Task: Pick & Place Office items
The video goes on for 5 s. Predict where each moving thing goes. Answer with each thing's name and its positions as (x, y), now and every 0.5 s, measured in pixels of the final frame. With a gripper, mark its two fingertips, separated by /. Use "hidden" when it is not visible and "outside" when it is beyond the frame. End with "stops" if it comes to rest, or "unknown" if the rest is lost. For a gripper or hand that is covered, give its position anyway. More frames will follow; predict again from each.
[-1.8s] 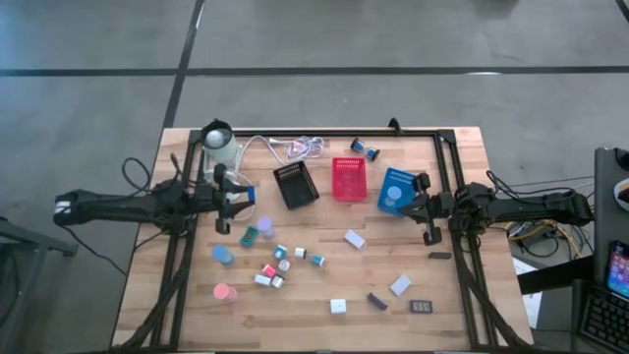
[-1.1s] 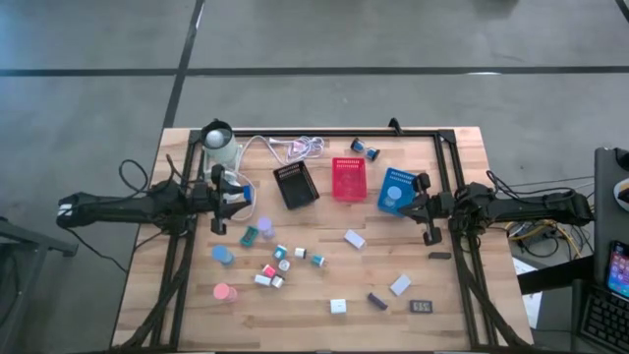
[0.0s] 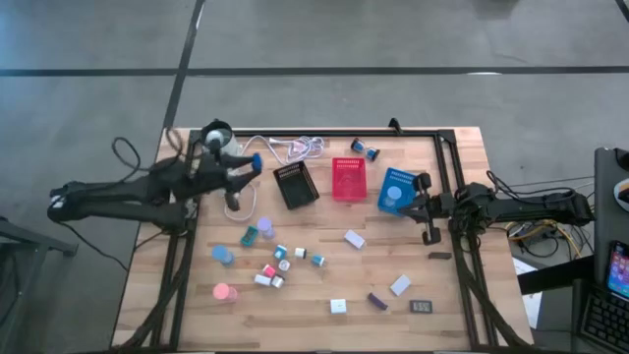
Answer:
small blue rectangular device: (257, 162) hidden hidden hidden hidden hidden (345, 177) stops
robot's left gripper: (260, 157)/(264, 167) (318, 143)/(321, 153) (354, 155)/(355, 164) (348, 164)/(349, 172) (345, 161)/(345, 168) (344, 161)/(345, 169) (344, 165)/(344, 172) (345, 163)/(345, 174) (345, 157)/(345, 168) (317, 145)/(317, 145) (268, 151)/(268, 152)

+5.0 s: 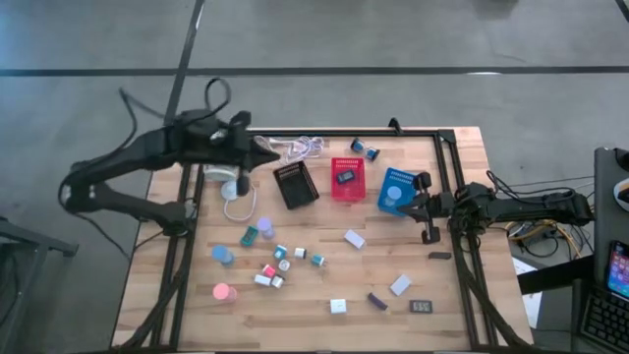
robot's left gripper: (268, 151)/(268, 152) (254, 177)/(254, 177) (249, 189)/(249, 189) (243, 200)/(243, 200) stops
robot's right gripper: (397, 208)/(397, 208) (397, 208)/(397, 208) (396, 207)/(396, 207) (396, 205)/(396, 205) (396, 205)/(396, 205) (396, 205)/(396, 205) (393, 196)/(393, 196) (364, 201)/(364, 198) (335, 228)/(337, 215) (317, 257)/(321, 242) (317, 261)/(322, 243)

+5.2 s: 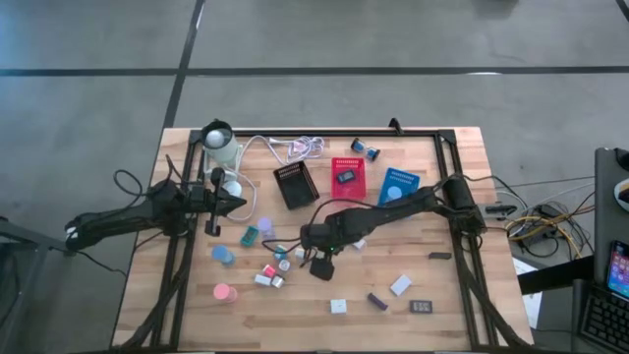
teal and white stamp: hidden (318, 261) (318, 260) (318, 260) hidden (336, 223) (373, 208) (398, 199) (406, 198) stops
robot's right gripper: (316, 264)/(321, 245) (316, 268)/(321, 250) (317, 267)/(320, 251) (321, 267)/(322, 260) (313, 255)/(313, 248) (340, 220)/(339, 212) (383, 206)/(381, 198) (395, 204)/(393, 196) (403, 206)/(401, 197) (412, 203)/(411, 194) (405, 203)/(404, 194)

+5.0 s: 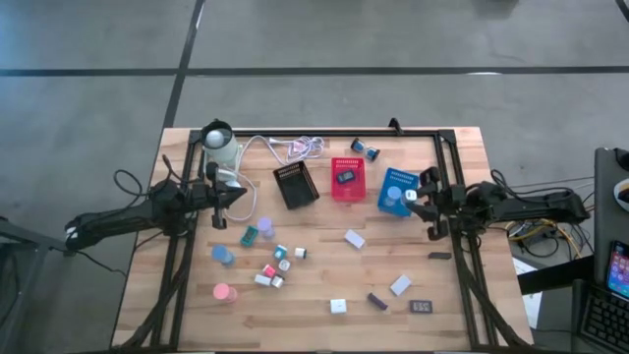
teal and white stamp: (410, 196) (406, 197) (392, 181) (358, 166) (321, 163) hidden hidden hidden hidden hidden hidden
robot's right gripper: (405, 203)/(404, 194) (401, 203)/(400, 195) (389, 186)/(390, 179) (357, 172)/(360, 165) (318, 169)/(320, 162) (297, 179)/(299, 173) (293, 183)/(296, 177) (295, 180)/(298, 174) (294, 184)/(297, 178) (294, 188)/(297, 183) (293, 191)/(297, 184)

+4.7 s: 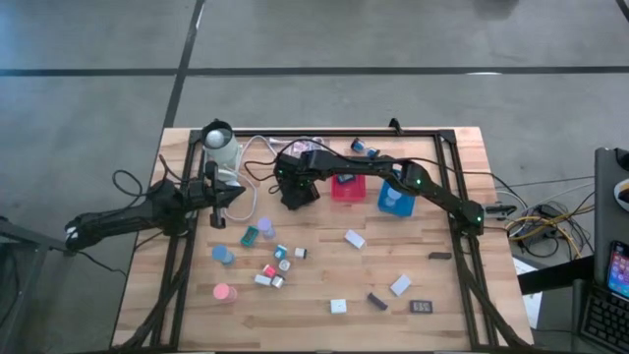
robot's right gripper: (294, 191)/(297, 185) (293, 192)/(297, 182) (293, 186)/(298, 177) (277, 193)/(277, 191) (313, 191)/(313, 191) (365, 198)/(365, 198) (387, 203)/(387, 203) (391, 206)/(391, 206) stops

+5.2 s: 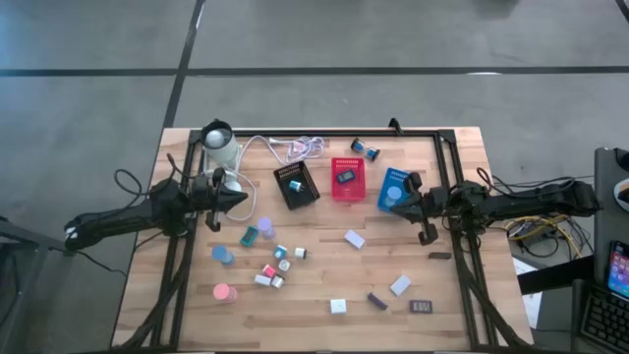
purple sand timer: (266, 228) (266, 228) (266, 228) (266, 228) (267, 226) (268, 224) (269, 222) (269, 221) (270, 218) (275, 211) (272, 208)
robot's left gripper: (248, 197)/(248, 197) (251, 201)/(251, 203) (259, 208)/(259, 221) (265, 208)/(264, 227) (270, 211)/(268, 230) (269, 208)/(267, 227) (268, 208)/(267, 227) (270, 207)/(269, 225) (272, 208)/(270, 221) (269, 195)/(267, 209) (256, 190)/(253, 207)

